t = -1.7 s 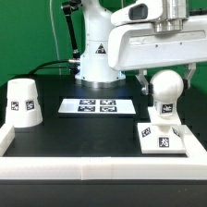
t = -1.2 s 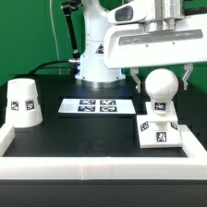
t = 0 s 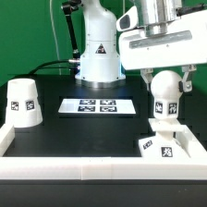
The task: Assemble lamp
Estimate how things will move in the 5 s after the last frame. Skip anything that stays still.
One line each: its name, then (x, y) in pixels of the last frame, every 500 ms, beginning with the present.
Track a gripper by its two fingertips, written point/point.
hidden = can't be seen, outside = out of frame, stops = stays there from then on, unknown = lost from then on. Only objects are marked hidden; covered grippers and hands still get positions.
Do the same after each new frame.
white lamp bulb: (166, 94) (166, 98) (167, 98) (168, 98) (168, 98) (166, 98) (166, 98) (166, 98) (166, 98) (167, 96) (168, 95)
white square lamp base: (165, 143) (165, 143) (165, 143) (165, 143) (165, 143) (165, 143) (165, 143) (165, 143) (164, 142) (163, 139) (163, 136)
gripper: (157, 91)/(182, 91) (152, 94)/(189, 91) (151, 95)/(190, 90) (158, 94)/(186, 90) (165, 96)/(179, 92) (175, 98)/(171, 95) (179, 100)/(166, 96) (177, 100)/(167, 97) (172, 100)/(174, 97) (167, 99)/(183, 96) (159, 98)/(183, 96)

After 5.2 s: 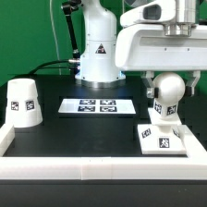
white lamp bulb: (168, 94) (167, 93) (165, 91) (155, 86) stops
white square lamp base: (163, 135) (158, 127) (156, 125) (153, 125) stops
gripper: (156, 97)/(184, 96) (154, 98)/(186, 97) (152, 99)/(191, 97) (150, 82)/(189, 80) (148, 80)/(186, 78) (149, 79)/(180, 77) (151, 78)/(175, 75) (155, 76)/(171, 73) (158, 75)/(167, 67) (161, 70)/(171, 64) (156, 73)/(160, 66)

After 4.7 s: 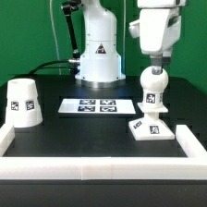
white lamp bulb: (154, 86) (154, 86) (155, 86) (158, 86) (163, 87) (162, 87) (159, 88) stops
white square lamp base: (152, 124) (152, 124) (152, 124) (154, 125) (157, 126) (156, 126) stops
gripper: (159, 72)/(166, 65) (155, 76)/(158, 68) (149, 81)/(152, 73) (148, 82)/(150, 77) (146, 82)/(146, 82) (143, 82)/(143, 82) (140, 84)/(143, 78) (147, 84)/(152, 76) (157, 89)/(162, 80) (155, 89)/(159, 81) (153, 88)/(161, 81)

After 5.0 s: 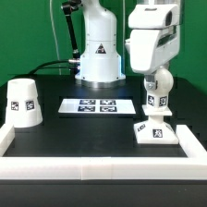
gripper: (153, 88)/(161, 81) (150, 87)/(167, 82) (147, 86)/(170, 82) (144, 85)/(172, 83) (144, 84)/(172, 85) (146, 83)/(173, 86) (150, 83)/(171, 88) (155, 82)/(169, 88) (151, 82)/(176, 88) (147, 85)/(180, 86) (144, 87)/(178, 84)

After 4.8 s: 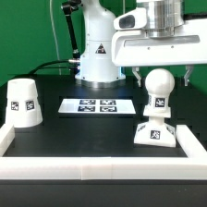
white square lamp base: (156, 129) (156, 129) (156, 129) (156, 129) (156, 129) (155, 128) (154, 128) (153, 127) (153, 124) (155, 126) (155, 126)
gripper: (146, 86)/(180, 85) (146, 89)/(175, 83) (150, 90)/(170, 83) (153, 91)/(166, 84) (152, 90)/(171, 85) (148, 89)/(173, 85) (146, 88)/(174, 86) (144, 86)/(173, 86) (147, 84)/(173, 87) (145, 84)/(176, 88) (141, 82)/(175, 83)

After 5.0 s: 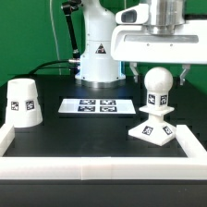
white lamp bulb: (158, 88) (151, 87) (147, 86) stops
white square lamp base: (155, 126) (148, 125) (144, 125) stops
gripper: (141, 82)/(175, 83) (129, 76)/(163, 75) (128, 75)/(162, 74) (80, 59)/(111, 55) (63, 64)/(95, 61) (44, 69)/(74, 64) (27, 72)/(57, 68) (22, 81)/(52, 77) (23, 88)/(52, 83) (28, 88)/(48, 85) (37, 87)/(39, 86)

